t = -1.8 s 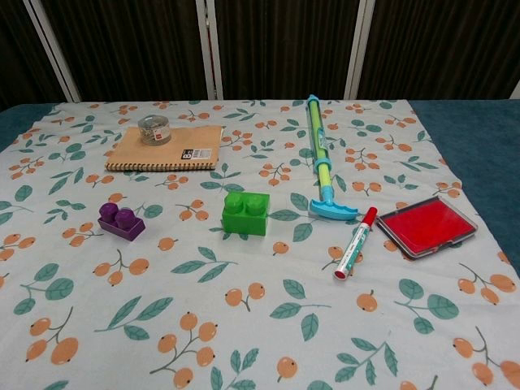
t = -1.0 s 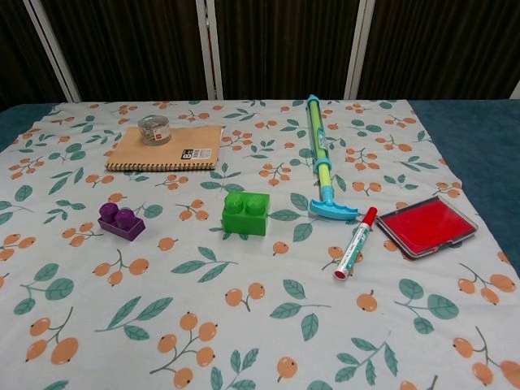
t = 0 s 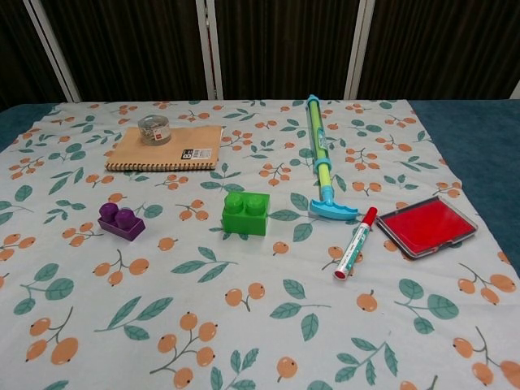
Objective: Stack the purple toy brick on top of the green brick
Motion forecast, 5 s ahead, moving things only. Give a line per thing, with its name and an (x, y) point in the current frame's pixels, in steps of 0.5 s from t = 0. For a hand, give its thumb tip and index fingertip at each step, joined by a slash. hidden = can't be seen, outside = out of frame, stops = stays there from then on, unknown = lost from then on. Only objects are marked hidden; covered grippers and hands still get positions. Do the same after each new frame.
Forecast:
purple toy brick: (121, 223) (121, 223) (121, 223) (121, 223) (121, 223) (121, 223) (118, 225) (110, 227) (106, 231) (99, 224) (91, 186)
left robot hand: outside (14, 187)/(64, 132) (61, 212)/(100, 165) (92, 232)/(124, 191) (101, 242)/(130, 204) (106, 247)/(133, 211) (106, 250)/(132, 217) (102, 249)/(124, 221) (103, 245)/(118, 224) (99, 238)/(111, 216) (93, 200)/(104, 177)

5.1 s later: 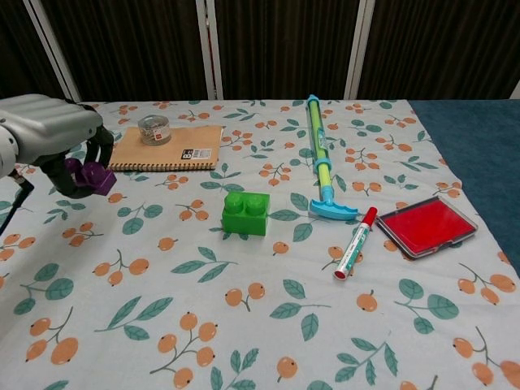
purple toy brick: (89, 177) (131, 145) (162, 160) (192, 175) (220, 181) (232, 190) (243, 196) (248, 196) (245, 200) (242, 200) (236, 194)
left robot hand: (92, 191)/(102, 167) (134, 161)/(138, 132) (168, 174)/(172, 146) (196, 191)/(201, 162) (222, 198)/(229, 168) (230, 208)/(240, 178) (242, 214)/(251, 184) (247, 215)/(256, 184) (243, 221)/(253, 188) (239, 223)/(253, 184) (228, 218)/(257, 154)

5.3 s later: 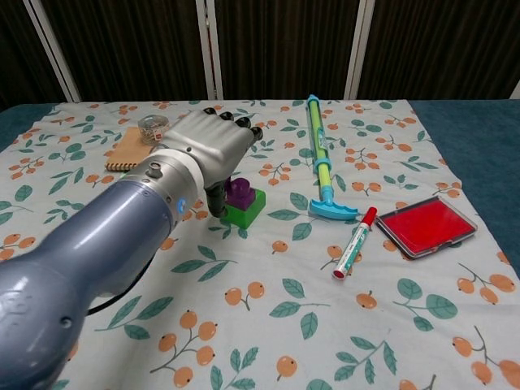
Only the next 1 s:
left robot hand: (222, 214)/(259, 136) (81, 140)/(122, 61) outside

